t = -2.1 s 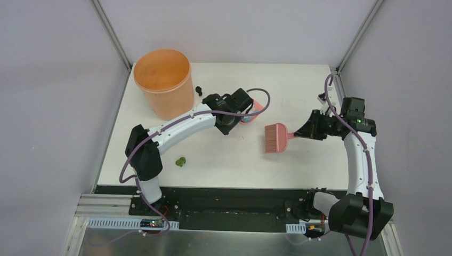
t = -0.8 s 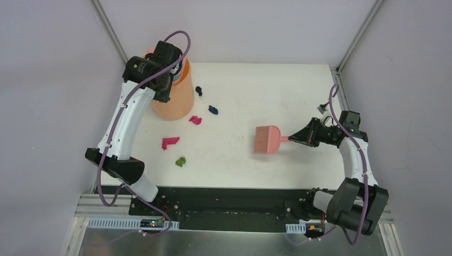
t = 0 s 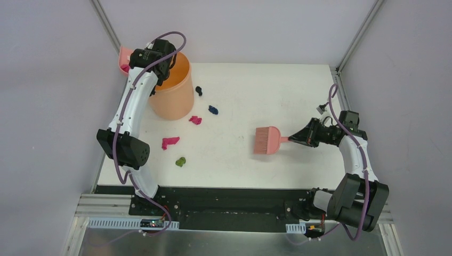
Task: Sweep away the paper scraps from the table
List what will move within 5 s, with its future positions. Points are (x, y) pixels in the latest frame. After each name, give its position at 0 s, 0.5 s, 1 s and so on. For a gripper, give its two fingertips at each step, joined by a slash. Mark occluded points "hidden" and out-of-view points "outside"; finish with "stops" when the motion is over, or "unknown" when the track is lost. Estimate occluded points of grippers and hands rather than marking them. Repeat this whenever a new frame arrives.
pink dustpan: (138, 66) (142, 66) (146, 65) (150, 65) (153, 66) (150, 65) (155, 48) (205, 81) (199, 102) (184, 118) (193, 123)
pink hand brush: (272, 140) (273, 139) (273, 138) (274, 137) (274, 137) (274, 137) (274, 137) (253, 146) (231, 130) (210, 111) (211, 115)
robot's left gripper: (128, 91)/(133, 93) (127, 88)/(131, 92) (131, 83)/(134, 88) (135, 82)/(138, 87) (137, 82)/(140, 86) (133, 82)/(136, 87) (135, 72)/(139, 76) (188, 104)/(193, 107) (195, 126)/(200, 128) (174, 144)/(179, 146) (180, 149)/(185, 150)
robot's right gripper: (290, 138)/(290, 138) (290, 137)/(290, 138) (292, 136)/(292, 137) (292, 136)/(292, 136) (292, 136)/(293, 136) (293, 136)/(293, 136) (293, 136)/(293, 136) (271, 141)/(271, 141) (259, 108)/(259, 108) (224, 102)/(224, 102) (222, 108)/(223, 108)

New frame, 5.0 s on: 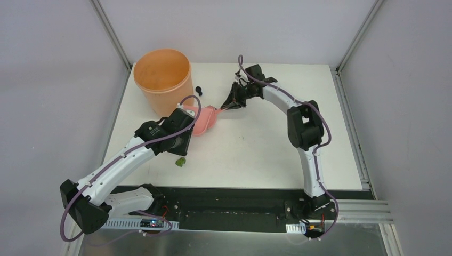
pink dustpan: (194, 123) (199, 118) (188, 114) (191, 116) (195, 119) (208, 119) (208, 138) (215, 142) (218, 142) stops
pink hand brush: (211, 115) (255, 106) (228, 97) (212, 88) (228, 102) (280, 117) (283, 103) (280, 100) (275, 99) (268, 99) (250, 112)
small magenta paper scrap: hidden (244, 122) (244, 122) (244, 122) (244, 122) (261, 140) stops
dark blue paper scrap: (213, 110) (213, 110) (213, 110) (213, 110) (221, 116) (229, 122) (230, 122) (230, 122) (230, 122) (230, 122) hidden
black paper scrap: (199, 91) (199, 91) (199, 91) hidden (216, 105) (243, 110) (246, 111) (246, 111) (246, 111) (245, 112) (226, 133)
robot's left gripper: (180, 149)/(185, 150) (182, 140)/(186, 142) (174, 138)/(179, 140) (178, 140)/(182, 142) (181, 142)/(185, 144) (189, 140)/(193, 142) (188, 152)/(192, 155) (194, 154)/(198, 157) stops
robot's right gripper: (223, 108)/(223, 108) (270, 101)/(270, 101) (240, 89)/(240, 90) (219, 79)/(220, 79) (239, 100)/(239, 100) (296, 115)/(296, 115) (295, 98)/(296, 98) (287, 97)/(287, 97) (285, 97)/(286, 97) (273, 93)/(273, 93) (239, 113)/(239, 113)

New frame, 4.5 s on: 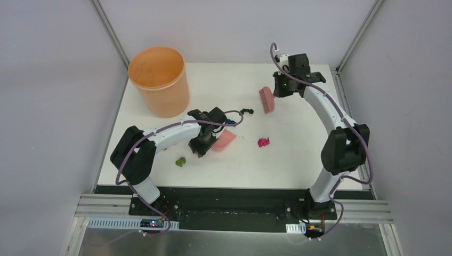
pink dustpan: (218, 141) (219, 140) (221, 141) (229, 147) (239, 158) (245, 157) (234, 156) (210, 162) (199, 158) (189, 155) (189, 156)
pink hand brush: (269, 98) (251, 111) (255, 113) (300, 110) (279, 132) (266, 133) (270, 128) (262, 130) (233, 134) (206, 141) (173, 134)
black paper scrap: (246, 111) (227, 132) (217, 146) (224, 152) (234, 162) (241, 163) (236, 160) hidden hidden hidden hidden
robot's left gripper: (196, 152)/(200, 155) (195, 151)/(198, 155) (196, 150)/(199, 154) (202, 156)/(205, 160) (211, 164)/(213, 169) (217, 164)/(219, 168) (206, 166)/(209, 170) (181, 181)/(185, 185) (174, 194)/(179, 196) (178, 186)/(183, 187) (176, 188)/(182, 189)
robot's right gripper: (275, 94)/(275, 94) (241, 109)/(241, 109) (268, 100)/(268, 99) (302, 108)/(303, 108) (285, 128)/(286, 128) (277, 129)/(278, 129) (283, 124)/(284, 124) (275, 126)/(275, 126) (242, 122)/(242, 121) (215, 131)/(215, 131) (185, 129)/(185, 129)

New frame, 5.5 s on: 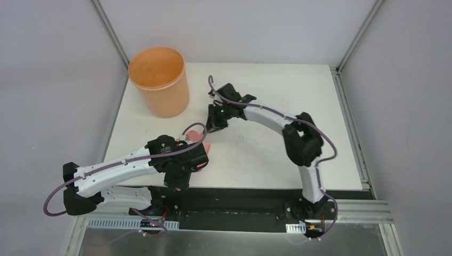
pink dustpan: (191, 157) (191, 156) (192, 157) (198, 162) (215, 166) (231, 166) (230, 172) (230, 170) (230, 168) (231, 162) (237, 148)
pink hand brush: (197, 136) (204, 139) (205, 143) (211, 146) (257, 136) (281, 125) (275, 119) (269, 113) (263, 108) (259, 98) (253, 102)
green paper scrap: hidden hidden hidden hidden hidden (242, 139) (242, 140) (238, 151) (234, 162) (232, 165) (240, 152)
robot's left gripper: (177, 188)/(183, 189) (179, 185)/(185, 187) (178, 185)/(184, 187) (177, 186)/(183, 188) (189, 179)/(193, 183) (202, 175)/(206, 179) (203, 182)/(206, 186) (204, 180)/(208, 184) (206, 180)/(209, 184) (203, 176)/(207, 179) (216, 165)/(220, 168)
robot's right gripper: (206, 132)/(206, 132) (245, 118)/(246, 118) (210, 137)/(210, 137) (216, 141)/(216, 141) (270, 128)/(271, 128) (295, 116)/(295, 116) (274, 118)/(275, 118) (253, 133)/(253, 132) (264, 118)/(265, 117) (264, 91)/(265, 91) (256, 94)/(256, 94)

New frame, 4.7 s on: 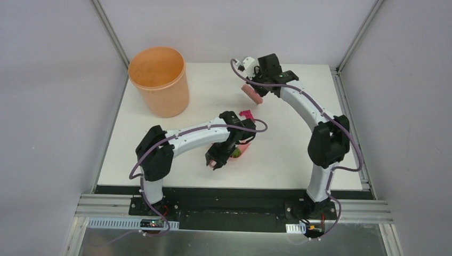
pink dustpan: (234, 149) (240, 147) (241, 145) (236, 147) (226, 149) (222, 149) (221, 144) (219, 139) (215, 123) (203, 87) (182, 66)
pink hand brush: (254, 93) (252, 111) (262, 115) (265, 109) (248, 114) (242, 119) (256, 119) (266, 117) (262, 123) (255, 143) (251, 147)
green paper scrap: (236, 153) (243, 150) (246, 148) (240, 149) (231, 152) (228, 152) (226, 146) (224, 141) (221, 127) (210, 92) (190, 66)
long magenta paper scrap: (247, 116) hidden hidden hidden hidden hidden hidden (233, 129) stops
robot's left gripper: (209, 166)/(213, 169) (218, 164)/(221, 167) (221, 160)/(224, 163) (215, 160)/(219, 164) (201, 164)/(205, 167) (200, 165)/(204, 168) (197, 157)/(201, 160) (192, 158)/(196, 161) (198, 142)/(203, 145) (187, 114)/(192, 116) (180, 91)/(185, 91)
robot's right gripper: (257, 90)/(258, 90) (255, 104)/(256, 103) (267, 113)/(268, 112) (272, 105)/(273, 104) (253, 104)/(254, 104) (244, 117)/(244, 117) (271, 108)/(272, 108) (274, 112)/(274, 111) (273, 116)/(274, 116) (270, 140)/(270, 140) (270, 140)/(270, 140)

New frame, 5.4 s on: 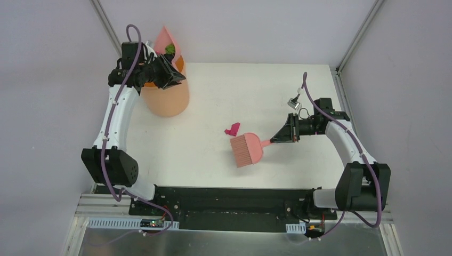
pink dustpan: (170, 52) (163, 56) (169, 67) (175, 82) (188, 113) (205, 139) (217, 152) (219, 157) (221, 158) (222, 149) (224, 134)
pink hand brush: (251, 148) (252, 148) (256, 145) (261, 141) (271, 125) (270, 110) (256, 106) (244, 119) (241, 137) (252, 130) (251, 143)
robot's left gripper: (182, 79)/(185, 76) (185, 69)/(183, 65) (183, 60)/(182, 56) (186, 102)/(189, 101) (174, 152)/(178, 152) (186, 161)/(191, 164) (192, 167)/(196, 170) (195, 170)/(199, 173) (195, 171)/(199, 174) (195, 167)/(199, 171) (195, 157)/(199, 161)
robot's right gripper: (271, 140)/(271, 140) (272, 140)/(272, 140) (274, 138)/(274, 138) (278, 136)/(278, 136) (292, 122)/(292, 122) (276, 105)/(276, 104) (262, 97)/(262, 97) (243, 112)/(244, 111) (244, 125)/(245, 125) (268, 119)/(268, 119) (273, 136)/(273, 136)

